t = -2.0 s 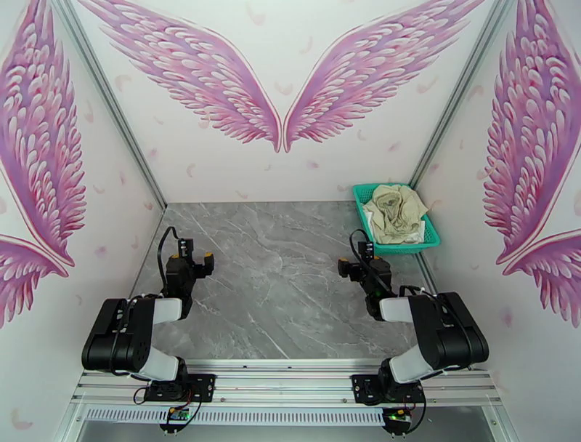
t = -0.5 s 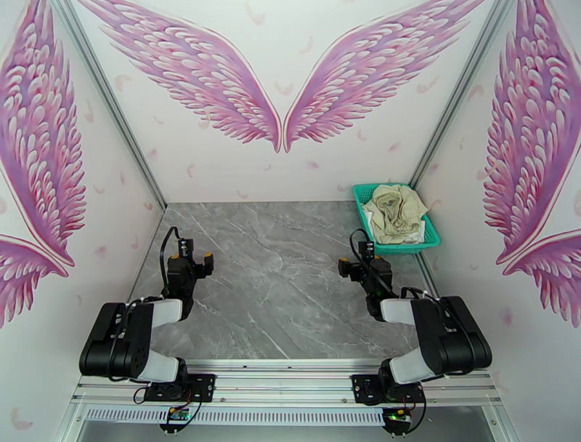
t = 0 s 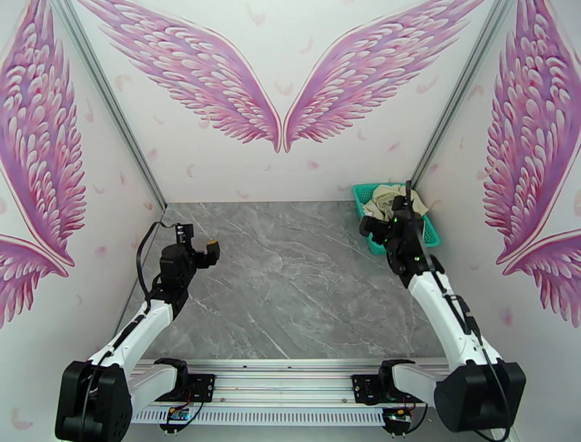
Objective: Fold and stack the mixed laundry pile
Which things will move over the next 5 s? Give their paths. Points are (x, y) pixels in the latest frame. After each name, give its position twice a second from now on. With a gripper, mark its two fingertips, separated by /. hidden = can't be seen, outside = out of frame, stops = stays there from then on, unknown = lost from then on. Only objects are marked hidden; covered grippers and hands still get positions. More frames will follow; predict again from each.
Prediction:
white T-shirt: (395, 221) (395, 221) (395, 221) (395, 221) (393, 220) (386, 217) (372, 212) (363, 193) (319, 218) (269, 252) (265, 258)
beige drawstring garment: (397, 213) (397, 213) (397, 213) (397, 213) (397, 213) (398, 214) (385, 216) (380, 218) stops
green plastic basket: (396, 218) (396, 218) (396, 218) (396, 218) (396, 218) (396, 218) (384, 222) stops
left gripper: (181, 241)/(214, 240) (231, 243)/(254, 255) (235, 243)/(258, 257) (236, 244)/(259, 258) (237, 245)/(260, 258) (239, 246)/(262, 258) (237, 244)/(260, 257) (232, 242)/(256, 254) (225, 244)/(251, 255) (218, 247)/(245, 256) (223, 254)/(248, 263)
right gripper: (365, 219)/(392, 226) (381, 206)/(401, 215) (371, 208)/(388, 217) (369, 211)/(379, 217) (369, 212)/(372, 214) (363, 203)/(365, 204) (349, 184)/(352, 186) (354, 118)/(358, 120) (310, 144)/(313, 143) (260, 195)/(264, 192) (285, 220)/(299, 214)

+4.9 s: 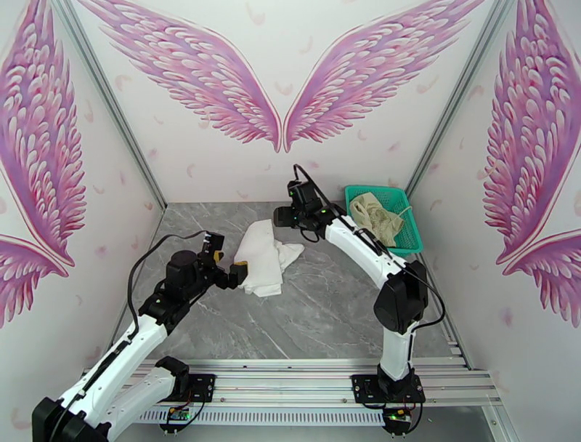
white T-shirt: (265, 258) (265, 258) (265, 258) (265, 258) (265, 258) (268, 266) (266, 233) (268, 254) (264, 264) (258, 268) (255, 268)
beige drawstring garment: (376, 218) (378, 218) (384, 219) (389, 219) (389, 219) (389, 219) hidden (389, 219) stops
green plastic basket: (382, 221) (383, 221) (391, 220) (398, 220) stops
left gripper: (221, 253)/(246, 262) (231, 258)/(254, 267) (234, 263)/(256, 271) (239, 270)/(259, 278) (249, 275)/(258, 279) (248, 264)/(251, 266) (212, 237)/(214, 240) (218, 247)/(221, 248) (236, 267)/(246, 271) (255, 286)/(272, 295) (258, 291)/(265, 294)
right gripper: (275, 219)/(292, 212) (324, 222)/(328, 220) (327, 225)/(331, 224) (310, 233)/(324, 228) (301, 242)/(307, 239) (298, 241)/(301, 239) (331, 204)/(334, 202) (321, 225)/(324, 223) (301, 242)/(306, 238) (281, 256)/(290, 247) (281, 260)/(291, 251)

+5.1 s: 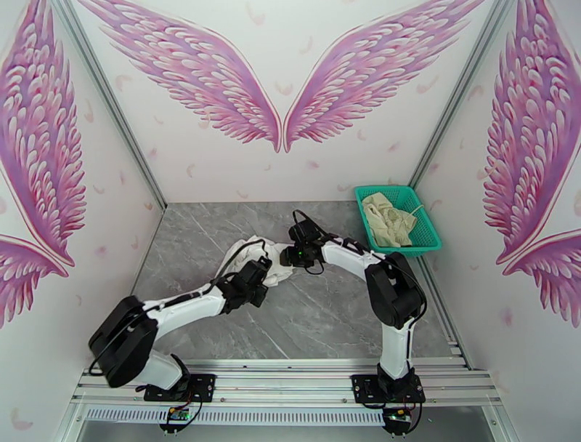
white T-shirt: (255, 268) (254, 275) (252, 275) (260, 273) (278, 267) (281, 258) (273, 238) (268, 230) (275, 264) (280, 290) (280, 290)
left gripper: (258, 291)/(261, 293) (236, 287)/(256, 298) (235, 290)/(255, 300) (245, 288)/(266, 296) (261, 287)/(275, 292) (245, 272)/(249, 274) (190, 231)/(194, 235) (155, 203)/(161, 207) (182, 212)/(197, 214) (205, 225)/(227, 225) (210, 268)/(233, 268)
right gripper: (281, 260)/(291, 251) (265, 263)/(277, 254) (266, 266)/(272, 261) (281, 248)/(284, 247) (310, 229)/(314, 228) (332, 216)/(336, 213) (368, 184)/(372, 181) (389, 166)/(394, 163) (360, 194)/(372, 194) (333, 218)/(350, 220) (302, 237)/(321, 232)

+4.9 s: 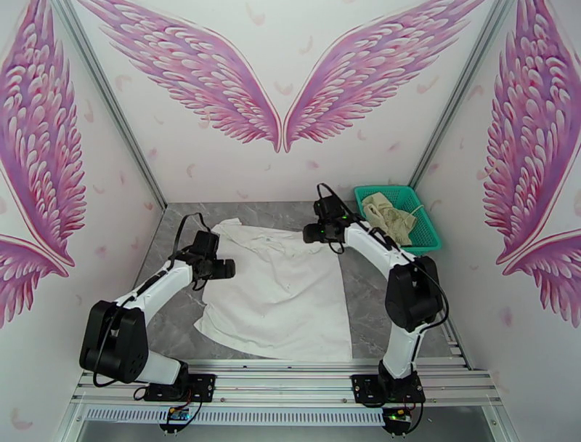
left gripper: (211, 266)/(233, 266) (207, 282)/(229, 280) (209, 284)/(225, 283) (211, 287)/(221, 286) (212, 289)/(217, 289) (209, 289)/(220, 288) (205, 288)/(223, 288) (270, 288)/(286, 302) (339, 321)/(344, 342) (350, 334)/(352, 342) (325, 322)/(327, 325)
right gripper: (305, 236)/(324, 231) (284, 247)/(300, 242) (286, 243)/(298, 239) (288, 239)/(296, 236) (290, 235)/(293, 234) (302, 230)/(311, 229) (314, 225)/(329, 224) (342, 248)/(356, 246) (353, 255)/(365, 252) (355, 254)/(366, 251) (345, 251)/(355, 247)

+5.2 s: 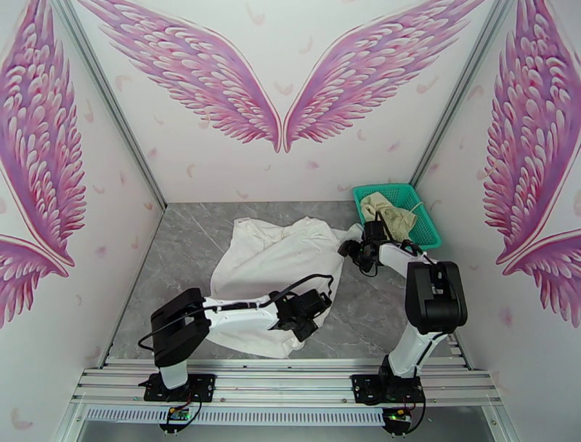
white T-shirt: (275, 281) (270, 279) (267, 278) (263, 276) (262, 276) (265, 264) (290, 256) (313, 253) (292, 258) (274, 262) (274, 262)
left gripper: (315, 317)/(317, 320) (295, 308)/(297, 310) (288, 295)/(291, 297) (256, 284)/(259, 286) (250, 281)/(252, 284) (238, 259)/(240, 262) (212, 225)/(214, 228) (189, 196)/(194, 199) (195, 206)/(209, 207) (206, 224)/(227, 225) (232, 275)/(254, 281)
right gripper: (340, 250)/(350, 246) (341, 244)/(344, 242) (340, 246)/(343, 244) (336, 253)/(343, 259) (334, 259)/(337, 261) (359, 224)/(362, 222) (407, 197)/(410, 193) (438, 171)/(443, 167) (362, 189)/(373, 187) (307, 212)/(324, 211) (329, 257)/(350, 257)

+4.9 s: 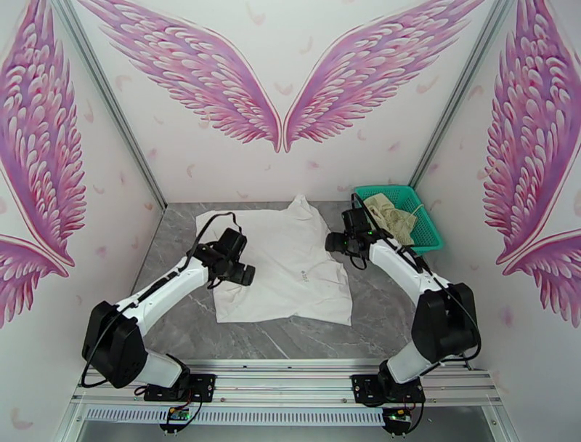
white T-shirt: (274, 262) (273, 261) (272, 258) (269, 257) (269, 256) (266, 250) (264, 246) stops
left gripper: (231, 265)/(253, 271) (225, 277)/(240, 281) (212, 265)/(215, 266) (205, 279)/(208, 281) (204, 282)/(207, 284) (202, 268)/(205, 269) (203, 261)/(206, 263) (203, 261)/(206, 263) (203, 261)/(206, 263) (202, 260)/(204, 262) (199, 258)/(202, 260)
right gripper: (327, 243)/(348, 243) (331, 270)/(345, 269) (331, 266)/(334, 265) (326, 241)/(337, 246) (337, 284)/(347, 288) (334, 253)/(338, 253) (319, 228)/(323, 231) (319, 241)/(330, 248) (309, 256)/(318, 262) (312, 257)/(314, 258) (316, 246)/(319, 248)

